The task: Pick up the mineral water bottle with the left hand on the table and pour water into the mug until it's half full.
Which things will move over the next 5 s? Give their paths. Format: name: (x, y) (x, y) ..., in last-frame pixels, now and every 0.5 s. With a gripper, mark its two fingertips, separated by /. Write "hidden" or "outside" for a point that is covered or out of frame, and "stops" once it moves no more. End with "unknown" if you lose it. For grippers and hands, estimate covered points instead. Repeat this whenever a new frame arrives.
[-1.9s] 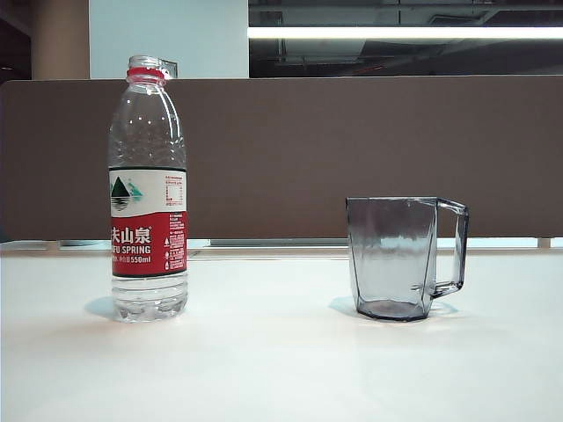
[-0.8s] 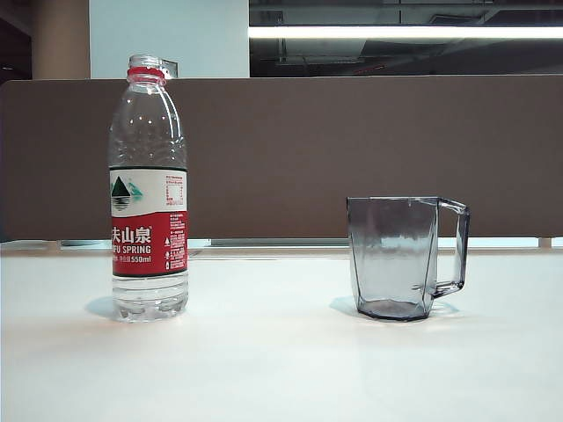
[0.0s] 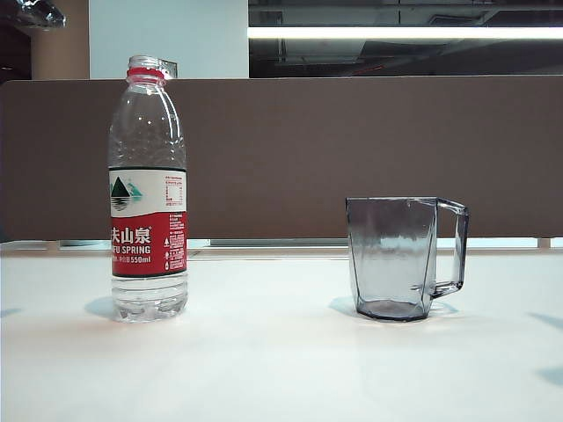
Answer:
clear water bottle with red label: (148, 192) (148, 192) (148, 192) (148, 192) (148, 192) (148, 192) (148, 192) (150, 192) (151, 192) (154, 191) (176, 188)
robot's left gripper: (48, 20)/(51, 18) (52, 119)/(55, 118) (66, 152)/(110, 133) (96, 170)/(149, 150) (131, 181)/(180, 163) (151, 189)/(197, 172) (160, 191)/(206, 175) (174, 188)/(198, 178) (175, 189)/(197, 180) (176, 188)/(200, 179) (209, 188)/(238, 185)
robot's right gripper: outside outside (539, 4)/(539, 4) (538, 4)/(538, 4) (538, 4)/(538, 4) (545, 17)/(545, 17) stops

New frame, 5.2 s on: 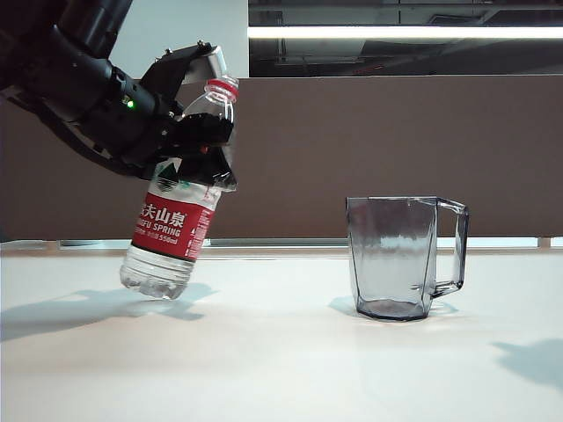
clear water bottle with red label: (186, 187) (233, 184) (275, 187) (285, 207) (284, 196) (288, 176) (288, 183) (289, 182) (290, 180) (291, 178) (293, 173)
robot's left gripper: (203, 184)/(232, 185) (245, 188)/(275, 194) (294, 175)/(322, 187) (303, 200)/(326, 223) (292, 195)/(310, 223) (303, 168)/(319, 196) (302, 176)/(313, 206) (311, 174)/(317, 207) (307, 173)/(311, 206) (309, 174)/(309, 209) (311, 169)/(311, 204)

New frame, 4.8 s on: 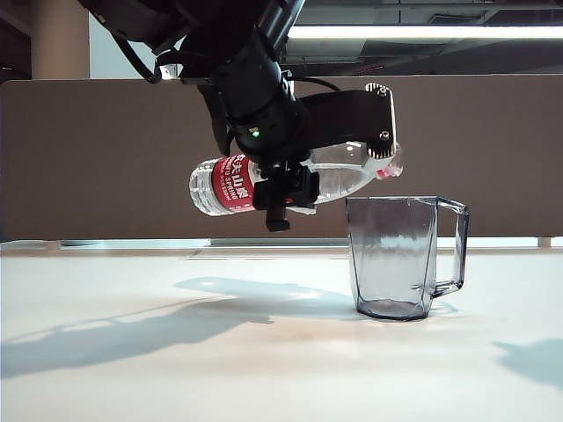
clear water bottle with red label: (292, 175) (295, 171) (294, 168) (290, 167) (287, 167) stops
robot's left gripper: (310, 172)/(310, 207) (313, 166)/(312, 201) (311, 162)/(310, 197) (308, 162)/(307, 197) (305, 162)/(303, 197) stops

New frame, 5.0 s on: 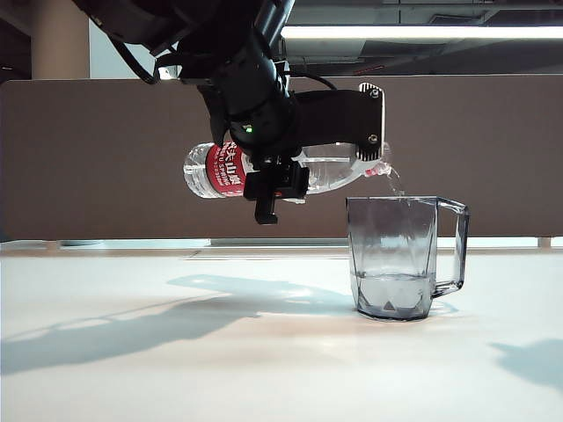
clear water bottle with red label: (283, 166) (283, 166) (282, 166) (282, 166) (282, 166) (283, 162) (281, 150) (245, 129) (212, 122) (198, 160) (179, 179)
robot's left gripper: (302, 161)/(299, 196) (302, 161)/(299, 196) (302, 161)/(298, 196) (302, 160)/(298, 195) (302, 160)/(298, 195) (300, 160)/(302, 194) (294, 153)/(311, 181) (257, 129)/(281, 134) (240, 128)/(254, 117) (229, 169)/(242, 159) (202, 181)/(220, 175)

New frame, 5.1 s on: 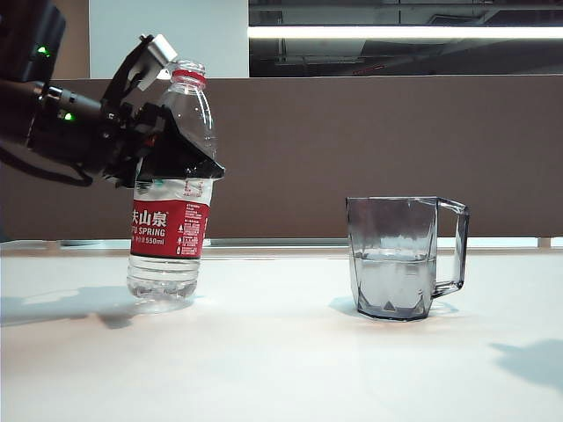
clear water bottle with red label: (175, 182) (172, 186) (171, 187) (173, 189) (171, 190) (165, 191) stops
robot's left gripper: (200, 181)/(219, 175) (198, 185)/(216, 180) (198, 185)/(216, 180) (199, 184)/(218, 180) (193, 189)/(229, 179) (185, 170)/(223, 158) (170, 174)/(211, 164) (152, 164)/(194, 155) (116, 161)/(164, 152) (111, 124)/(112, 123) (59, 67)/(62, 65)

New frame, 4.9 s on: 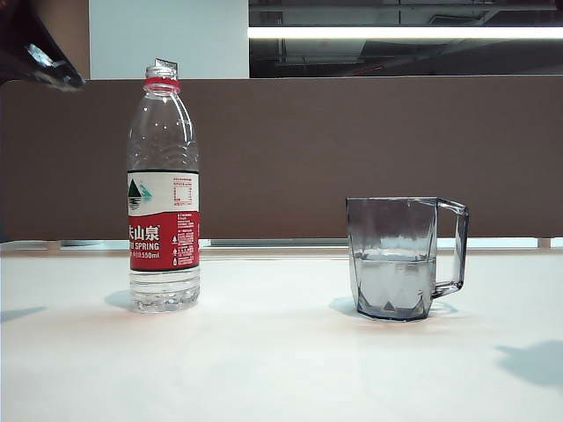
robot's left gripper: (70, 83)/(73, 82) (10, 21)/(13, 20) outside outside outside outside stops
robot's right gripper: (549, 27)/(549, 27) (549, 27)/(549, 27) (549, 27)/(549, 27) (549, 27)/(549, 27) (549, 27)/(549, 27) (549, 27)/(549, 27) (549, 27)/(549, 27) (560, 34)/(560, 34) outside outside outside

